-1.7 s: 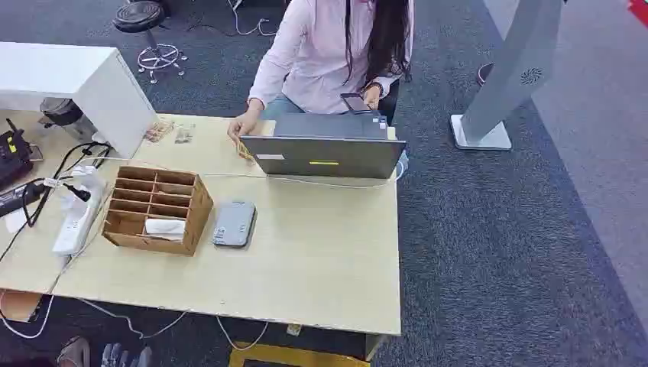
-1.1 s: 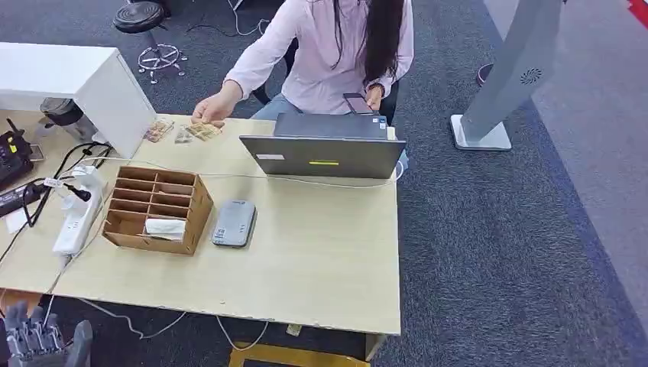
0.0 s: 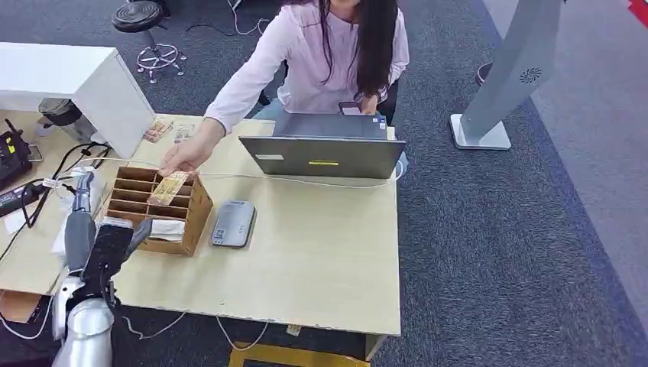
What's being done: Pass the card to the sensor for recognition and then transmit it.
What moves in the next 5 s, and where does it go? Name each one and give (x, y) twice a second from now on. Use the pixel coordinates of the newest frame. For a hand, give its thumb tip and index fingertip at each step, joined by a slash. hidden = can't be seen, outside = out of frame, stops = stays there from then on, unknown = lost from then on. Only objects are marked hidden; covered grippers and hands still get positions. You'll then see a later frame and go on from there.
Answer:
yellow patterned card: (168, 188) (146, 184) (134, 185) (137, 188) (133, 177) (144, 181) (180, 201) (197, 209) (204, 212) (206, 208) (216, 202)
robot hand: (148, 221)/(90, 173) (133, 208)/(81, 151) (128, 202)/(84, 138) (137, 201)/(108, 144) (135, 183)/(134, 171) (145, 186)/(143, 180) (184, 204)/(183, 195) (198, 211)/(198, 203) (205, 216)/(206, 207) (208, 211)/(209, 203) (218, 205)/(219, 197)
human hand on the left: (167, 170)/(161, 171) (145, 168)/(137, 167) (132, 169)/(123, 168) (134, 174)/(125, 173) (143, 159)/(141, 159) (186, 124)/(202, 131) (207, 128)/(215, 135) stops

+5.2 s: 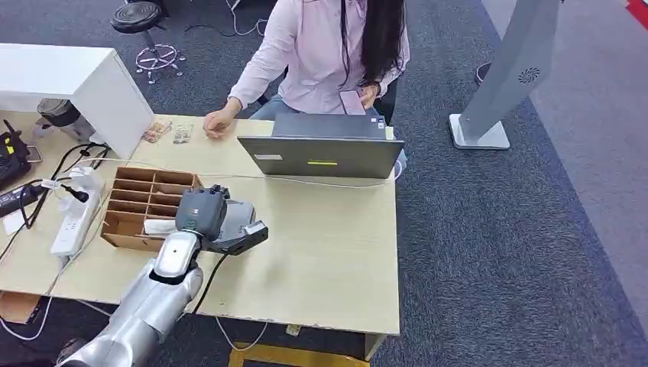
yellow patterned card: (222, 201) (217, 190) (212, 179) (207, 162) (202, 137) (196, 113) (224, 134) (234, 137) (243, 140) stops
robot hand: (224, 204)/(225, 195) (219, 193)/(221, 184) (215, 182)/(216, 174) (210, 166)/(210, 157) (202, 141)/(202, 132) (194, 117)/(194, 107) (195, 152)/(187, 93) (193, 218)/(187, 159) (188, 272)/(184, 213) (158, 271)/(157, 210) (152, 256)/(150, 197)
human hand on the left: (205, 128)/(214, 135) (205, 128)/(214, 135) (205, 128)/(214, 135) (204, 125)/(212, 132) (200, 117)/(204, 125) (195, 109)/(196, 119) (217, 130)/(219, 136) (263, 77)/(265, 83) (312, 4)/(318, 1) outside outside

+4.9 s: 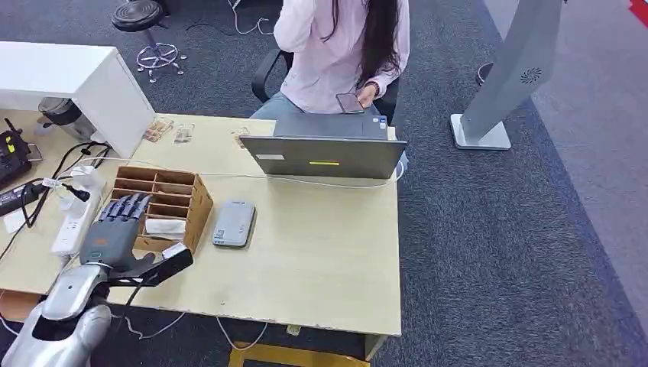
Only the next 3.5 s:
brownish patterned card: hidden hidden hidden (157, 225) (158, 199) (170, 171) (188, 143) (207, 115)
robot hand: (152, 255)/(149, 197) (153, 256)/(153, 198) (150, 245)/(151, 215) (147, 227)/(149, 214) (145, 200)/(148, 186) (150, 174)/(151, 150) (158, 151)/(157, 108) (166, 127)/(163, 66)
human hand on the left: outside (325, 7)/(322, 0) (334, 60)/(330, 67) (334, 90)/(330, 105) (320, 84)/(317, 102) (288, 89)/(285, 104) (244, 100)/(240, 109) (200, 112)/(194, 115)

